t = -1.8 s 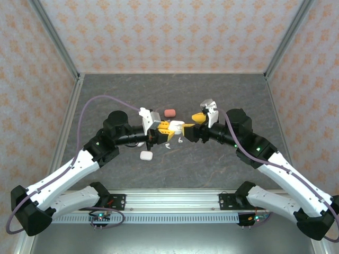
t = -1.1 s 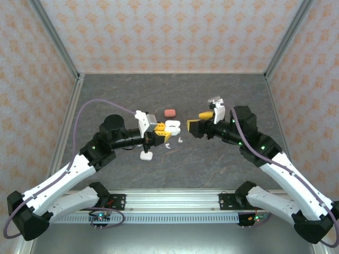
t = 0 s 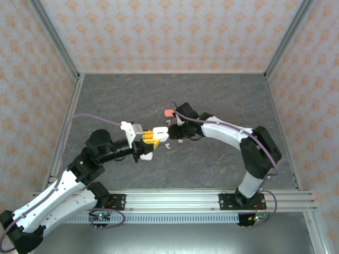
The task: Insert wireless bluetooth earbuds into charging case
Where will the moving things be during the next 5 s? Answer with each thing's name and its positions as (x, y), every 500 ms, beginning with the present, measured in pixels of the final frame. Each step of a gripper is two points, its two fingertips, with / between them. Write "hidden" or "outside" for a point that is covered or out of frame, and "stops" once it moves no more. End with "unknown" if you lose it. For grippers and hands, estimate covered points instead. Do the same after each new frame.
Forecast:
white charging case: (160, 134) (160, 134) (160, 135) (160, 135) (160, 134) (160, 135) (163, 135) (171, 134) (175, 134) stops
white earbud: (168, 146) (168, 146) (168, 146) (167, 147) (167, 148) (170, 146) (183, 128) (184, 126) (175, 129) hidden hidden
robot's left gripper: (157, 136)/(158, 139) (156, 137)/(157, 140) (156, 137)/(157, 140) (156, 137)/(157, 140) (156, 136)/(157, 139) (156, 137)/(157, 140) (160, 137)/(161, 140) (169, 136)/(170, 138) (172, 135)/(174, 138) stops
robot's right gripper: (170, 136)/(176, 134) (162, 144)/(168, 141) (161, 145)/(166, 142) (162, 145)/(166, 143) (164, 147)/(167, 145) (166, 146)/(169, 145) (182, 126)/(185, 125) (184, 122)/(187, 120) (174, 126)/(177, 124) (172, 128)/(174, 125) (170, 131)/(172, 128)

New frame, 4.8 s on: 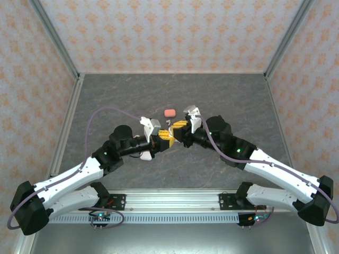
white charging case: (175, 133) (175, 133) (172, 133) (166, 135) (164, 137) stops
white earbud: hidden hidden (173, 135) (169, 137) (166, 138) stops
robot's left gripper: (173, 135)/(174, 138) (173, 135)/(174, 138) (171, 134)/(172, 137) (161, 138)/(163, 141) stops
robot's right gripper: (171, 129)/(173, 126) (170, 133)/(174, 128) (189, 117)/(197, 112) (185, 130)/(193, 128) (166, 138)/(173, 136) (167, 139)/(173, 136) (170, 140)/(176, 137) (176, 145)/(183, 142) (177, 143)/(184, 140) (176, 143)/(182, 141) (178, 145)/(182, 143)

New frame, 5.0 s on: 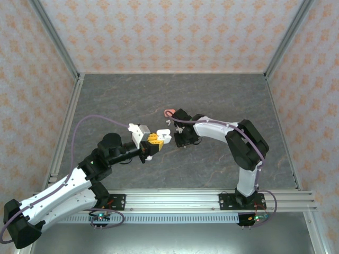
white charging case: (164, 137) (166, 135) (169, 133) (175, 129) (176, 129) (176, 128) (176, 127) (176, 126) (176, 127) stops
white earbud: (166, 138) (168, 136) (171, 134) (178, 130) (179, 130) (179, 129) hidden hidden hidden hidden hidden
white earbud: (184, 146) hidden hidden (183, 125) (180, 125) (178, 124) (176, 126) (174, 127) (174, 127) (174, 127) hidden
robot's left gripper: (161, 138)/(162, 141) (161, 138)/(163, 141) (166, 136)/(168, 138) (174, 131)/(175, 133) stops
robot's right gripper: (178, 145)/(182, 143) (181, 145)/(184, 144) (188, 123)/(192, 121) (186, 123)/(189, 120) (181, 122)/(184, 119) (180, 122)/(183, 120) (178, 125)/(182, 122) (181, 120)/(191, 113) (175, 131)/(184, 123) (176, 129)/(181, 122) (179, 130)/(185, 122)

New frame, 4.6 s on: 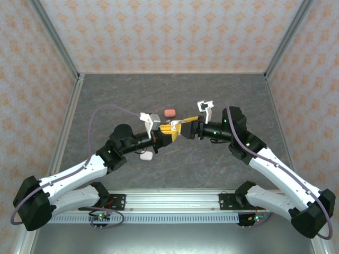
white charging case: (176, 128) (177, 130) (164, 115) (156, 108) (157, 114) stops
robot's left gripper: (176, 129)/(177, 131) (175, 129)/(176, 131) (158, 115)/(160, 116) (154, 106)/(157, 106) (157, 114)/(159, 114) (156, 113)/(159, 113) (151, 113)/(157, 112) (136, 109)/(146, 108) (111, 122)/(120, 115) (110, 129)/(120, 121) (110, 132)/(120, 123)
robot's right gripper: (176, 129)/(182, 122) (181, 129)/(188, 122) (196, 125)/(209, 121) (197, 128)/(215, 125) (200, 127)/(217, 126) (205, 126)/(223, 127) (207, 131)/(226, 132) (187, 143)/(205, 137) (149, 159)/(160, 144) (141, 165)/(149, 150) (142, 165)/(148, 154)

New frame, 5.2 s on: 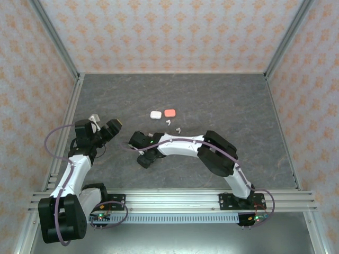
white charging case: hidden hidden (165, 133) (170, 128) (170, 127) (170, 125) (170, 123) (167, 123) stops
robot's left gripper: (110, 132)/(120, 123) (113, 131)/(122, 123) (140, 121)/(147, 122) (159, 125)/(164, 129) (167, 130)/(170, 133) (170, 132)/(171, 134) (168, 126)/(170, 127) (164, 126)/(166, 127) stops
robot's right gripper: (144, 164)/(149, 156) (154, 161)/(157, 154) (167, 140)/(170, 133) (170, 137)/(172, 129) (171, 135)/(173, 128) (171, 136)/(174, 129) (175, 143)/(185, 124) (178, 132)/(190, 118) (171, 127)/(181, 115) (170, 122)/(181, 113) (172, 118)/(183, 110)

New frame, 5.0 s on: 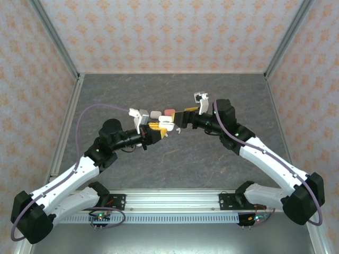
white charging case: (166, 123) (163, 127) (158, 129) (158, 130) (158, 130) (158, 130) (159, 130) (160, 131) (162, 132) (165, 132) (168, 133)
white earbud: hidden hidden hidden hidden hidden hidden hidden hidden hidden (177, 119) (169, 122)
robot's left gripper: (165, 127)/(166, 129) (161, 131)/(162, 133) (156, 133)/(157, 136) (156, 134)/(157, 137) (155, 134)/(156, 137) (156, 134)/(157, 137) (157, 134)/(158, 137) (157, 134)/(158, 137) (157, 136)/(158, 139) (164, 136)/(165, 138) (168, 136)/(169, 138)
robot's right gripper: (172, 117)/(184, 110) (180, 118)/(190, 113) (173, 123)/(180, 122) (158, 127)/(165, 125) (146, 135)/(151, 132) (145, 136)/(150, 133) (147, 136)/(150, 134) (150, 141)/(152, 139) (170, 125)/(172, 124) (179, 115)/(182, 113) (168, 124)/(171, 121)

